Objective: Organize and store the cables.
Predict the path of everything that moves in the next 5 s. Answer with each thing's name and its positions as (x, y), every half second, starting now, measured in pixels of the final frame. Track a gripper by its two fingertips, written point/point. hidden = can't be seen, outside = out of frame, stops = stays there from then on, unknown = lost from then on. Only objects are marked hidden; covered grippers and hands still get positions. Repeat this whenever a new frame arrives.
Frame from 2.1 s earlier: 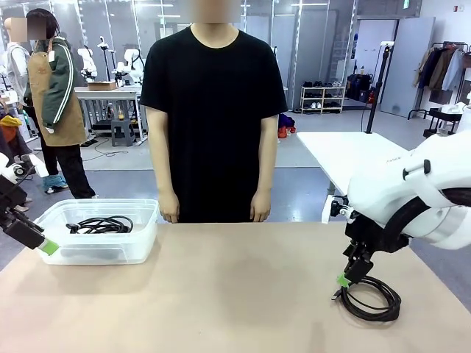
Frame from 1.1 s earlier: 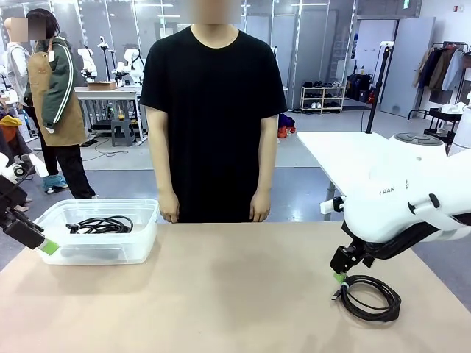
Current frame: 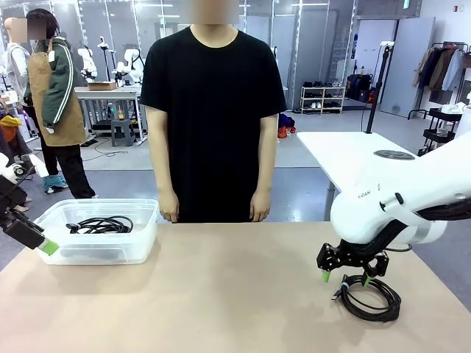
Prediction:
coiled black cable: (369, 299) (369, 299) (369, 299) (369, 290) (358, 275) (308, 280) (258, 285) (237, 291) (235, 295) stops
robot's left gripper: (53, 250)/(41, 233) (53, 250)/(41, 233) (53, 250)/(41, 233) (53, 250)/(41, 233) (53, 250)/(41, 233) (53, 250)/(41, 233) (53, 250)/(41, 233) (53, 250)/(41, 233) (53, 250)/(41, 233) (54, 256)/(39, 243) (47, 264)/(28, 258)
robot's right gripper: (364, 287)/(328, 281) (360, 296)/(326, 288) (355, 296)/(333, 291) (346, 290)/(341, 289) (332, 274)/(328, 274) (265, 275)/(260, 275) (222, 291)/(217, 292) (228, 291)/(200, 295) (239, 274)/(204, 277) (286, 254)/(254, 257) (375, 256)/(355, 267)

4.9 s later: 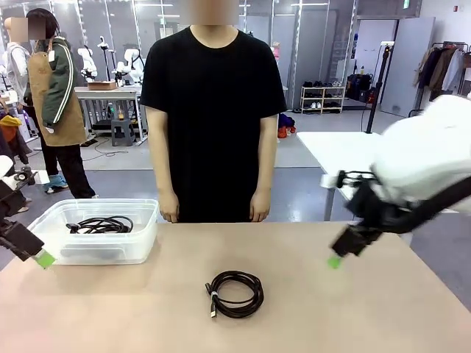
robot's left gripper: (49, 264)/(30, 256) (176, 231)/(145, 230) (197, 224)/(165, 222) (216, 262)/(179, 262) (221, 277)/(185, 278) (225, 280)/(189, 281) (227, 282)/(193, 284) (223, 282)/(189, 284) (223, 282)/(189, 284) (221, 298)/(195, 298) (211, 301)/(202, 301)
robot's right gripper: (356, 256)/(333, 265) (433, 266)/(430, 284) (452, 270)/outside outside outside outside stops

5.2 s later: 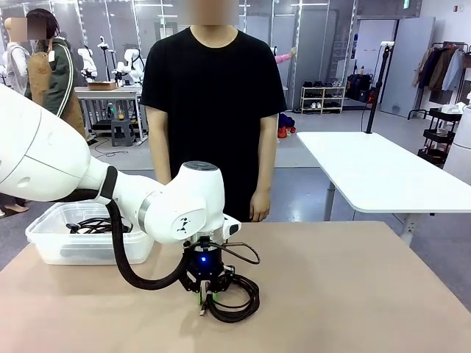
coiled black cable: (232, 299) (230, 297) (219, 268) (183, 229) (140, 207) (120, 205) (117, 213) (118, 223) stops
robot's left gripper: (215, 299)/(201, 299) (210, 298)/(205, 298) (201, 272)/(196, 272) (165, 226)/(160, 225) (121, 205)/(117, 204) (100, 201)/(96, 200) (103, 213)/(95, 212) (109, 214)/(86, 212) stops

